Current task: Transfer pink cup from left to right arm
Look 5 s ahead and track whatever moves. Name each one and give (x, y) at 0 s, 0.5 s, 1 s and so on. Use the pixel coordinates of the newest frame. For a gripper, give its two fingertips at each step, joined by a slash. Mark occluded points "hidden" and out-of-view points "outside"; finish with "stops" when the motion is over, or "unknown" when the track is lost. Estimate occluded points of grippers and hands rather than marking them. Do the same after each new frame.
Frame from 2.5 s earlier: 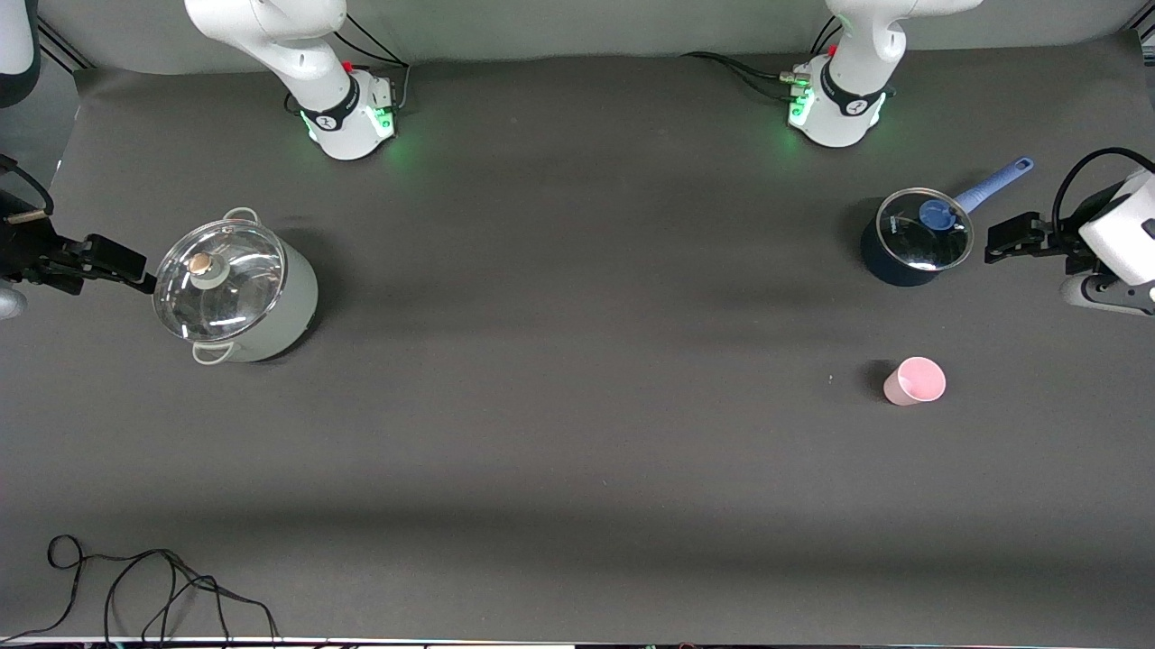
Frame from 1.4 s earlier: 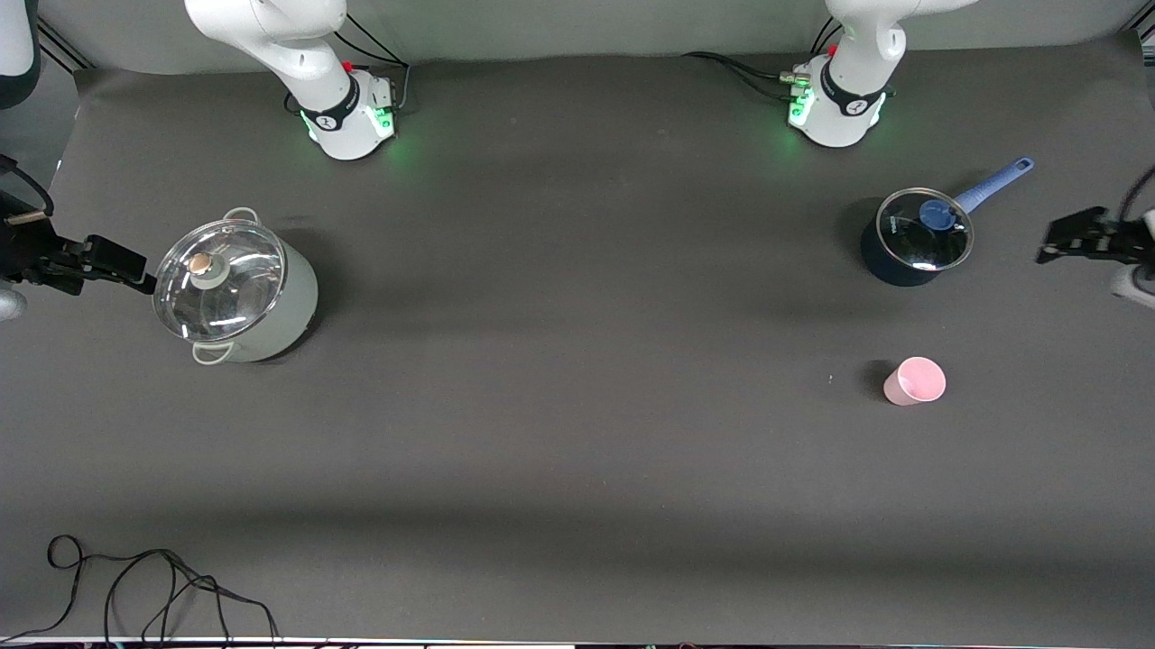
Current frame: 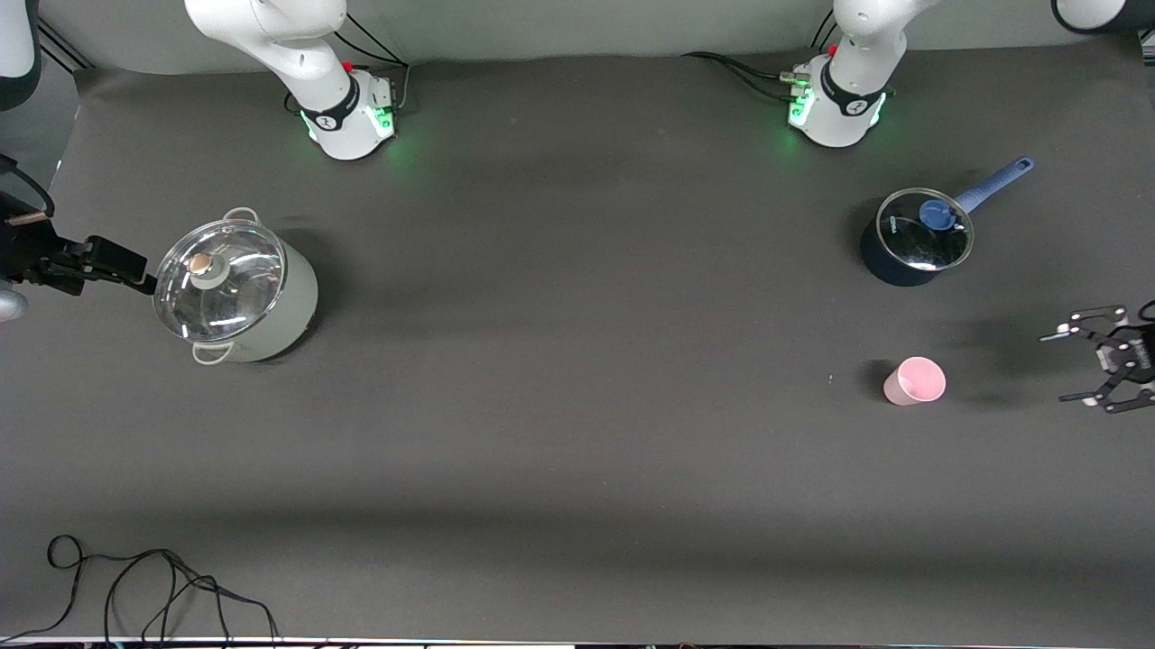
pink cup: (915, 380) (915, 380) (915, 380) (909, 386) (863, 398) (730, 432) (608, 448) (492, 414) (418, 363) (379, 318) (375, 313)
robot's left gripper: (1041, 343)/(1060, 397) (984, 359)/(1001, 408) (928, 359)/(941, 406) (895, 370)/(905, 411) (848, 381)/(854, 417) (707, 417)/(712, 454) (584, 442)/(596, 484) (468, 412)/(485, 456) (384, 339)/(400, 383) (357, 307)/(374, 352) (355, 304)/(373, 348)
robot's right gripper: (84, 288)/(151, 288) (84, 288)/(151, 288) (83, 288)/(151, 288) (83, 288)/(150, 288) (82, 288)/(149, 288) (81, 288)/(149, 288) (79, 290)/(146, 292) (60, 268)/(103, 305) (155, 264)/(187, 311) (270, 242)/(303, 291) (316, 227)/(349, 279)

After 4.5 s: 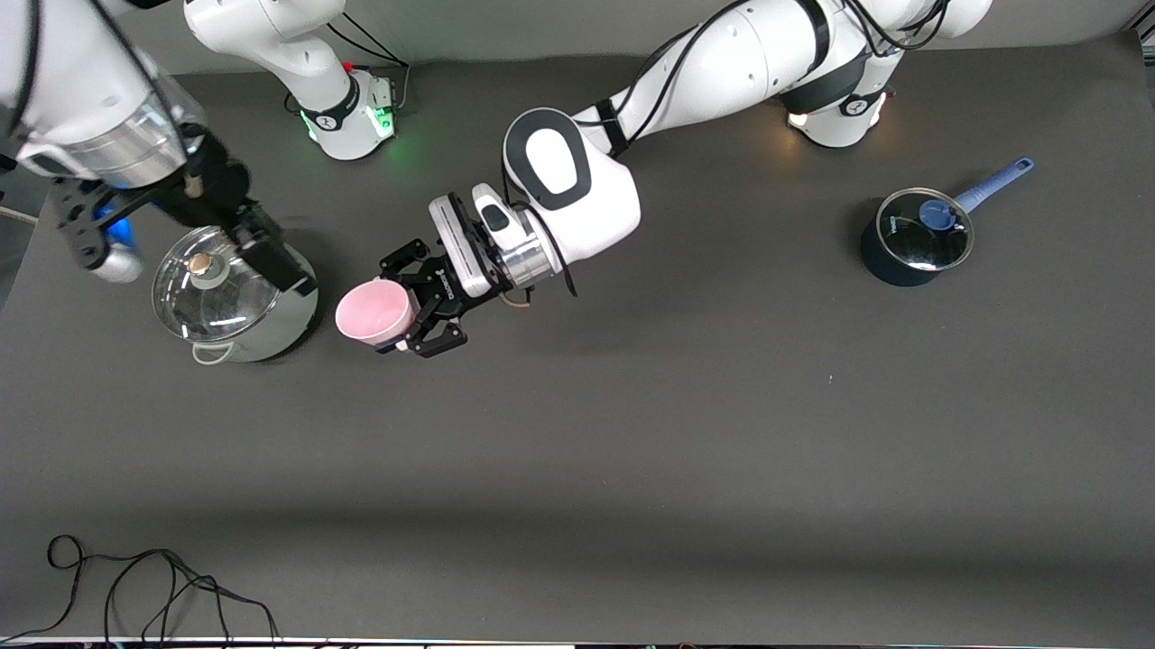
pink cup: (375, 314) (375, 313) (374, 312) (373, 311) (372, 309) (361, 317) (331, 340) (259, 360) (172, 378) (117, 401) (180, 440)
robot's left gripper: (357, 306)/(374, 350) (355, 304)/(373, 348) (355, 303)/(373, 348) (356, 304)/(374, 348) (354, 301)/(371, 345) (358, 299)/(380, 355) (375, 320)/(400, 381) (478, 342)/(483, 409) (659, 267)/(642, 337) (754, 209)/(736, 282) (850, 171)/(846, 249)
robot's right gripper: (278, 238)/(311, 288) (319, 230)/(352, 282) (340, 249)/(373, 301) (347, 265)/(372, 305) (360, 287)/(364, 293) (361, 291)/(362, 292) (336, 314)/(337, 315) (167, 365)/(168, 366) (32, 364)/(34, 364) (90, 401)/(92, 401) (162, 438)/(164, 438)

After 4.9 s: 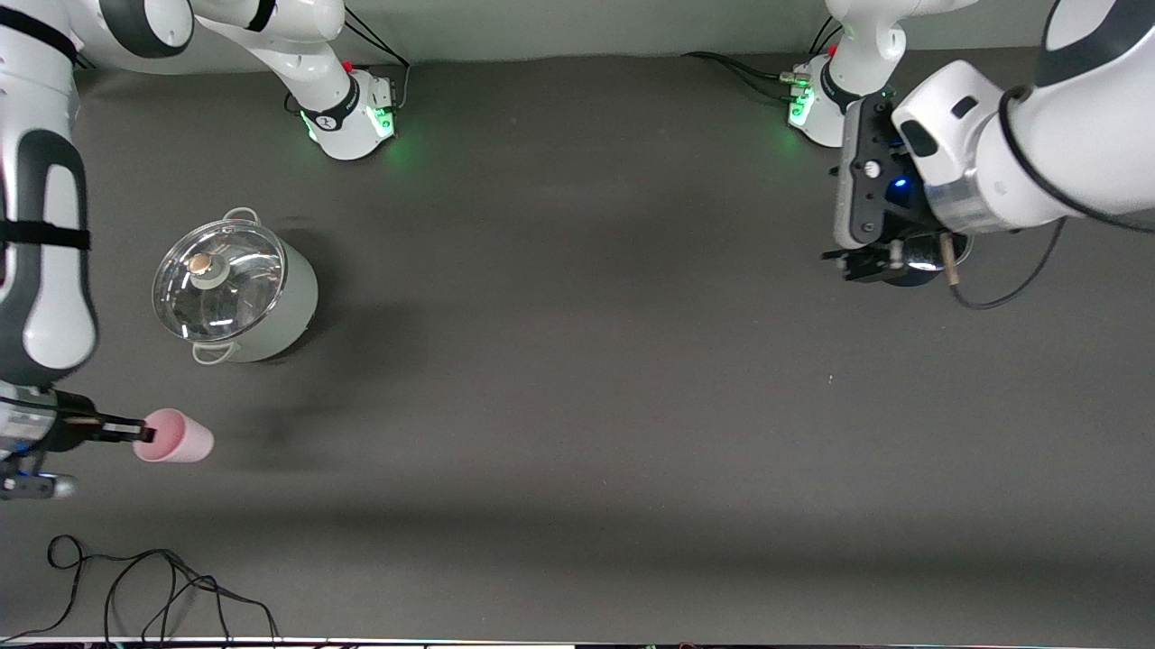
pink cup: (173, 436) (218, 459) (229, 463) stops
robot's left gripper: (838, 176)/(831, 253) (891, 178)/(918, 252) (896, 228)/(968, 273) (921, 297)/(1000, 321) (948, 310)/(1025, 328) (941, 302)/(1018, 318) (929, 293)/(1008, 299) (958, 279)/(1034, 284) (950, 279)/(1027, 287) stops
robot's right gripper: (150, 435)/(152, 435) (196, 458)/(197, 458) (204, 463)/(217, 462) (183, 466)/(222, 462) (133, 465)/(188, 460) (58, 405)/(123, 398) (83, 347)/(148, 341) (85, 316)/(149, 312) (78, 311)/(145, 308) (85, 300)/(153, 299) (83, 299)/(150, 298)

